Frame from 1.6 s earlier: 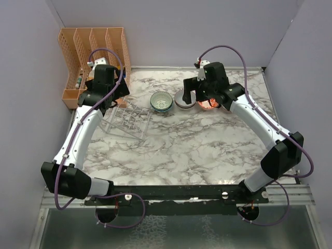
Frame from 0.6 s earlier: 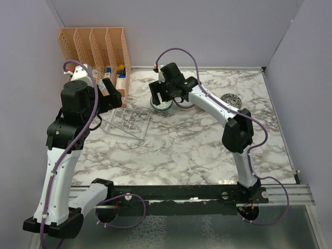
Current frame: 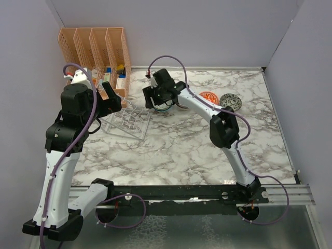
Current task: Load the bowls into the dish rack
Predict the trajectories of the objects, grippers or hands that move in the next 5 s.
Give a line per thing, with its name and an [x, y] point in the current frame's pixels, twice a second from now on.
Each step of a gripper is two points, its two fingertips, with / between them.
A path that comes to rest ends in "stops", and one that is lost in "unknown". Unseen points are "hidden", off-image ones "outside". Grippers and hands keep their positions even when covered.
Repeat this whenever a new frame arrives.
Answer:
pale green patterned bowl: [161, 100] [161, 100] [161, 100] [161, 100] [161, 100] [161, 100] [160, 99] [159, 94] [153, 104] [146, 115] [140, 116]
robot's left gripper: [99, 103]/[120, 97] [99, 103]/[120, 98] [99, 104]/[120, 100] [100, 104]/[121, 100] [100, 104]/[121, 100] [100, 104]/[121, 100] [100, 104]/[121, 100] [100, 103]/[121, 99] [95, 87]/[118, 83] [101, 83]/[123, 80] [100, 87]/[123, 87]
robot's right gripper: [146, 107]/[155, 103] [147, 108]/[154, 105] [149, 106]/[152, 104] [151, 105]/[154, 103] [151, 106]/[156, 103] [152, 105]/[153, 105] [151, 101]/[151, 101] [150, 93]/[150, 93] [151, 102]/[151, 102] [153, 99]/[153, 99] [146, 109]/[146, 109]

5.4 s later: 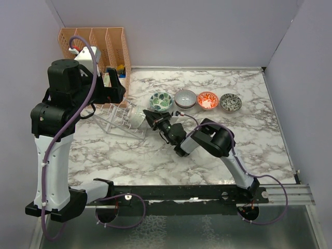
robot's left gripper: [102, 87]/[125, 88] [102, 88]/[125, 90] [102, 88]/[125, 90] [102, 88]/[125, 90] [103, 90]/[125, 92] [103, 92]/[126, 94] [103, 93]/[125, 94] [103, 93]/[125, 94] [101, 90]/[124, 92] [97, 89]/[121, 90] [96, 91]/[119, 90]
robot's right gripper: [144, 111]/[144, 111] [142, 112]/[142, 112] [142, 113]/[140, 118] [139, 116]/[137, 121] [137, 115]/[135, 120] [136, 119]/[134, 124] [138, 124]/[136, 131] [142, 130]/[141, 137] [151, 119]/[153, 126] [163, 79]/[177, 78] [172, 101]/[181, 98]

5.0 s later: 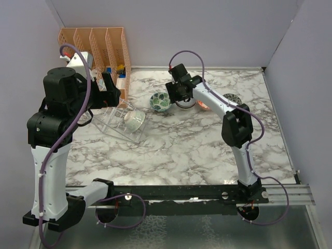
grey-blue bowl: [185, 98] [185, 98] [185, 98] [173, 97] [159, 95] [141, 97] [129, 103] [124, 107] [124, 109] [125, 112] [127, 115]
robot's left gripper: [96, 92]/[119, 90] [97, 92]/[120, 90] [97, 91]/[120, 89] [97, 91]/[120, 89] [94, 80]/[118, 79] [94, 77]/[119, 78] [95, 79]/[120, 82] [97, 80]/[121, 84] [97, 81]/[121, 85] stops
robot's right gripper: [173, 101]/[181, 98] [174, 103]/[180, 101] [175, 103]/[176, 103] [177, 98]/[177, 98] [170, 85]/[170, 85] [138, 90]/[138, 90] [128, 101]/[128, 101] [127, 101]/[127, 101] [128, 104]/[128, 104] [128, 105]/[128, 105] [128, 107]/[128, 109]

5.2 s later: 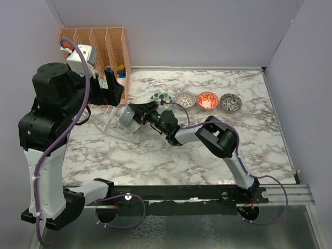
robot's right gripper: [128, 106]/[127, 110] [128, 108]/[128, 115] [129, 110]/[129, 117] [129, 111]/[129, 118] [130, 112]/[132, 119] [132, 114]/[134, 121] [136, 117]/[138, 125] [157, 107]/[164, 115] [165, 100]/[175, 98] [174, 107]/[182, 101] [179, 107]/[181, 106]

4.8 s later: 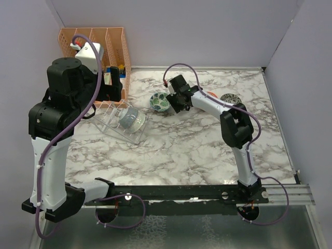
white bowl with brown pattern: hidden hidden hidden [126, 95] [119, 102] [117, 108] [117, 110] [118, 111] [119, 112] stops
robot's left gripper: [96, 80]/[121, 84] [96, 80]/[122, 83] [96, 76]/[121, 80] [93, 73]/[119, 77] [92, 74]/[118, 78] [92, 75]/[119, 80] [93, 75]/[120, 81] stops
robot's right gripper: [177, 110]/[182, 106] [180, 103]/[180, 103] [162, 79]/[162, 79] [125, 95]/[125, 95] [120, 96]/[120, 96] [119, 100]/[119, 100] [120, 105]/[120, 105] [120, 104]/[120, 106] [122, 105]/[121, 109] [123, 106]/[124, 112] [128, 110]/[130, 117]

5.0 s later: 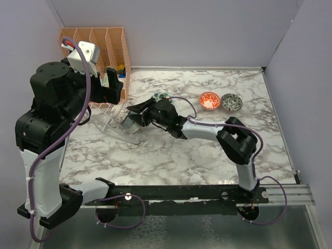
orange and white bowl: [210, 101] [210, 101] [210, 101] [210, 101] [210, 101] [184, 97] [153, 93] [123, 91] [111, 101] [111, 101] [112, 105]
robot's left gripper: [96, 76]/[122, 82] [97, 76]/[123, 82] [98, 75]/[124, 82] [99, 77]/[125, 83] [97, 78]/[123, 83] [97, 76]/[123, 82] [93, 69]/[120, 75] [91, 72]/[118, 78] [90, 74]/[117, 81] [92, 75]/[119, 82] [93, 76]/[120, 83]
robot's right gripper: [127, 109]/[129, 116] [144, 107]/[148, 113] [190, 93]/[199, 95] [194, 102]/[202, 99] [198, 104]/[201, 103] [198, 102]/[198, 102] [168, 76]/[168, 76] [126, 88]/[126, 88] [114, 95]/[114, 95] [114, 95]/[114, 95] [115, 100]/[115, 100]

